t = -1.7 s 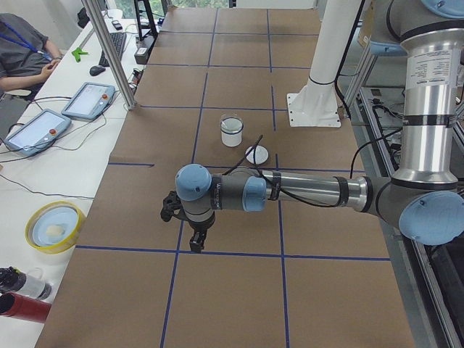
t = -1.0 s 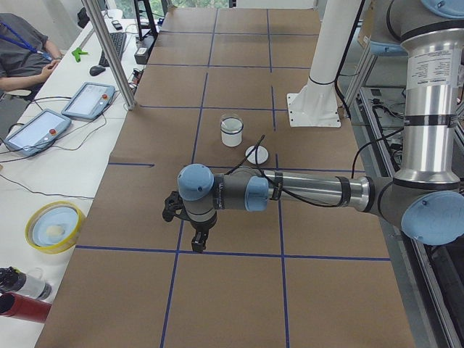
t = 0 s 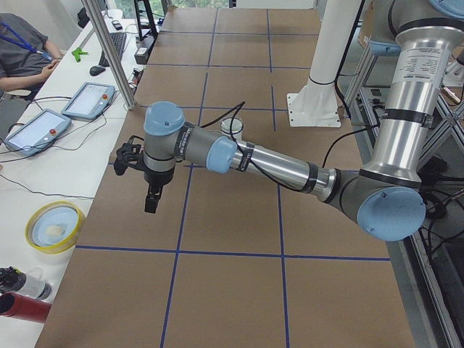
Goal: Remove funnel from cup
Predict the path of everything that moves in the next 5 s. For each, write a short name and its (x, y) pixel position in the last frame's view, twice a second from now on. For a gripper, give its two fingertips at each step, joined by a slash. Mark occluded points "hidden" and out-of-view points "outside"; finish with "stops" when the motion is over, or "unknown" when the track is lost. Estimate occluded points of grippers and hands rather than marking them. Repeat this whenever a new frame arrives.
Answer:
clear glass funnel: (231, 124) (231, 124) (231, 124) (231, 124) (231, 124) (231, 123) (232, 122) (224, 116) (207, 111) (184, 123) (168, 140)
robot's left gripper: (152, 211)/(160, 187) (163, 187)/(170, 166) (197, 148)/(199, 130) (219, 117)/(218, 103) (231, 118)/(229, 106) (232, 121)/(231, 111) (231, 117)/(231, 116) (229, 106)/(229, 105) (207, 99)/(207, 99) (175, 115)/(175, 115) (163, 133)/(163, 132)

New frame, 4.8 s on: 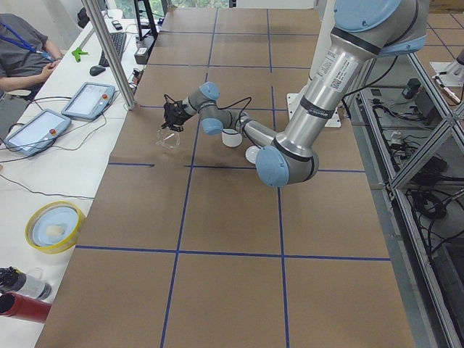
clear glass funnel: (168, 138) (168, 142) (169, 145) stops
robot's left gripper: (164, 129)/(164, 128) (164, 138)/(163, 137) (168, 142)/(162, 130) (182, 141)/(176, 124) (219, 157)/(217, 138) (248, 162)/(247, 144) (258, 154)/(256, 139) (257, 155)/(255, 141) (257, 157)/(255, 143) stops

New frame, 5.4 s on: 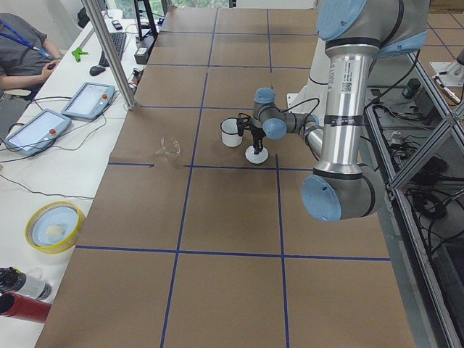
white round lid: (257, 154) (256, 152) (253, 143) (250, 134) (241, 126) (233, 120) (232, 121) stops
robot's left gripper: (257, 154)/(256, 148) (257, 152)/(256, 146) (258, 143)/(257, 137) (251, 135)/(250, 129) (241, 121)/(240, 116) (232, 120)/(231, 115) (229, 121)/(229, 116) stops

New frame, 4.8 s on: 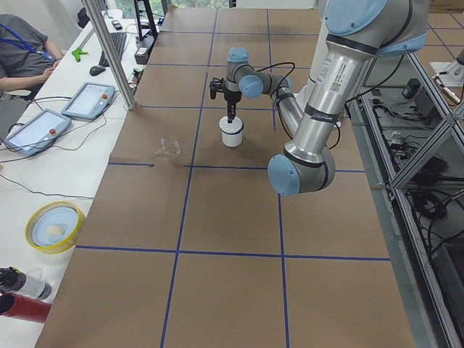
robot's left gripper: (230, 123)/(230, 118) (230, 123)/(230, 118) (231, 123)/(230, 118) (231, 124)/(231, 116) (229, 122)/(230, 109) (209, 132)/(215, 117) (200, 181)/(210, 162) (230, 247)/(234, 221) (231, 259)/(234, 232) (227, 267)/(231, 239) (230, 263)/(233, 236)

